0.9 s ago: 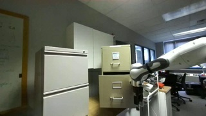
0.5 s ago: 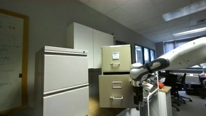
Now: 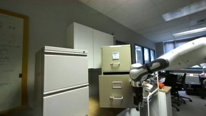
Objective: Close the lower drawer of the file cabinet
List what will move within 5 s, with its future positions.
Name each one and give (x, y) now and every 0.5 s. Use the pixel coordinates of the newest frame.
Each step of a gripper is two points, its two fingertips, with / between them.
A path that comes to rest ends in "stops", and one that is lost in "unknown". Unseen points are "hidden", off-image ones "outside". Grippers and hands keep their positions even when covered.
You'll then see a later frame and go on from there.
beige file cabinet drawer: (118, 91) (118, 91) (118, 91) (118, 90) (117, 88) (117, 87) (117, 86) stops
gripper: (141, 106)/(138, 110) (138, 106)/(135, 111) (133, 100)/(130, 105) (130, 95)/(128, 100) (129, 89)/(126, 92) (126, 84)/(123, 87) (125, 83)/(118, 82) (124, 82)/(117, 81) (124, 83)/(118, 82) (122, 83)/(115, 83) (120, 82)/(114, 83)

